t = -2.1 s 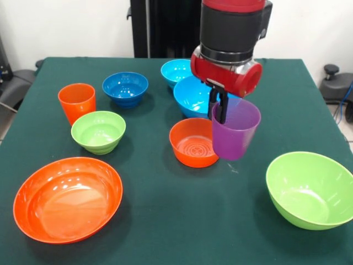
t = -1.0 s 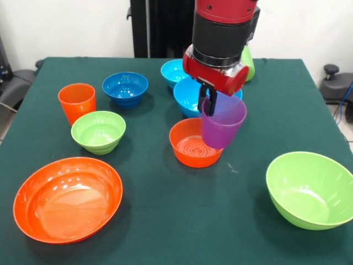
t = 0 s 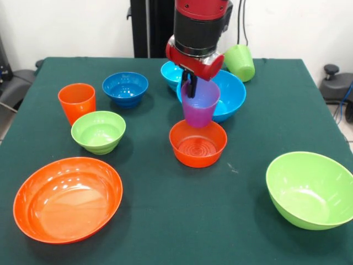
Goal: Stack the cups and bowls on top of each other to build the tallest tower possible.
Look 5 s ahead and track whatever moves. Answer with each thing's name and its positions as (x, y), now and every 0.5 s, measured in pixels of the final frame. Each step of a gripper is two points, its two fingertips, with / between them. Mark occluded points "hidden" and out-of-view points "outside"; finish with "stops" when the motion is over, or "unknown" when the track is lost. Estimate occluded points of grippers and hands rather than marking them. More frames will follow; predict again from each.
purple cup: (200, 102) (196, 109) (198, 111) (203, 112) (208, 113) (207, 122) (206, 129) (205, 133) stops
gripper: (188, 97)/(188, 97) (181, 107)/(181, 107) (183, 108)/(183, 108) (188, 108)/(188, 108) (193, 110)/(193, 110) (192, 118)/(192, 118) (191, 124)/(191, 124) (191, 131)/(191, 131) (195, 133)/(187, 129) (199, 133)/(182, 125) (199, 122)/(181, 114)

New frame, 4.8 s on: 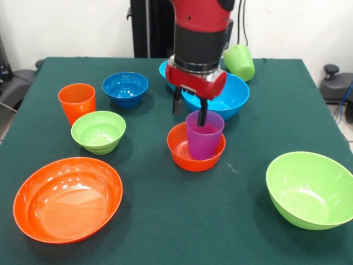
gripper: (199, 125)/(181, 117) (204, 111)/(185, 103) (214, 94)/(192, 87) (204, 91)/(183, 84) (182, 89)/(163, 83) (170, 86)/(152, 79) (172, 80)/(154, 74) (166, 79)/(148, 73) (158, 80)/(140, 75) (161, 86)/(143, 81) (164, 87)/(147, 82)

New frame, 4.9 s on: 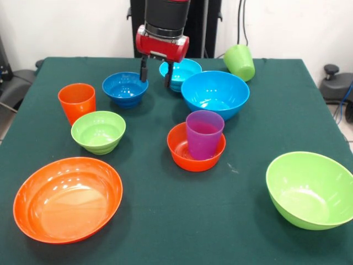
dark blue bowl: (125, 89) (125, 89) (125, 89) (125, 89) (125, 89) (125, 88) (124, 86) (124, 86) (122, 84) (119, 84) (119, 84)
gripper: (165, 88)/(148, 83) (154, 85)/(137, 80) (141, 90)/(125, 84) (143, 101)/(126, 95) (143, 102)/(126, 96) (142, 104)/(125, 99) (145, 109)/(129, 103) (146, 110)/(130, 104) (147, 109)/(132, 102) (147, 103)/(132, 95) (146, 102)/(132, 94)

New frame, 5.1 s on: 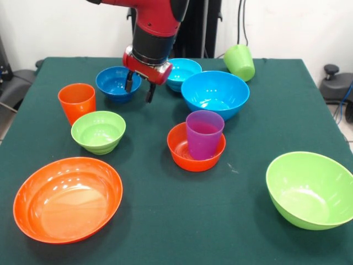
dark blue bowl: (119, 84) (116, 83) (113, 84) (110, 87) (108, 87) (112, 86) (114, 84) (112, 86) (108, 89) stops
gripper: (146, 102)/(132, 94) (137, 97)/(137, 97) (137, 93)/(137, 93) (143, 91)/(131, 84) (138, 86)/(124, 77) (136, 88)/(123, 80) (136, 92)/(123, 84) (134, 90)/(120, 82) (128, 88)/(114, 79) (128, 89)/(114, 81) (130, 92)/(116, 84)

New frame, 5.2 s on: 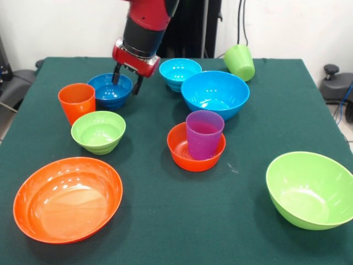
dark blue bowl: (110, 91) (111, 90) (113, 89) (114, 88) (114, 88) (114, 88) (116, 81) (116, 82) (121, 79) (136, 57) (155, 32)
gripper: (132, 94)/(118, 86) (138, 97)/(124, 90) (139, 99)/(125, 92) (139, 99)/(125, 92) (139, 99)/(125, 92) (139, 99)/(125, 92) (134, 97)/(129, 94) (132, 97)/(129, 95) (135, 92)/(135, 92) (154, 68)/(154, 68) (177, 35)/(177, 35)

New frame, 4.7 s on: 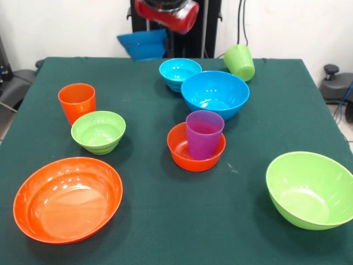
dark blue bowl: (143, 45) (163, 23) (189, 27) (242, 67) (267, 99) (252, 108) (229, 113) (221, 121) (209, 126) (198, 123) (195, 115)
gripper: (165, 52)/(165, 52) (193, 18)/(193, 18) (218, 29)/(218, 29) (272, 69)/(272, 69) (302, 104)/(302, 104) (279, 111)/(279, 111) (254, 120)/(254, 120) (249, 127)/(249, 127) (236, 135)/(236, 135) (223, 134)/(223, 134) (220, 125)/(220, 125)

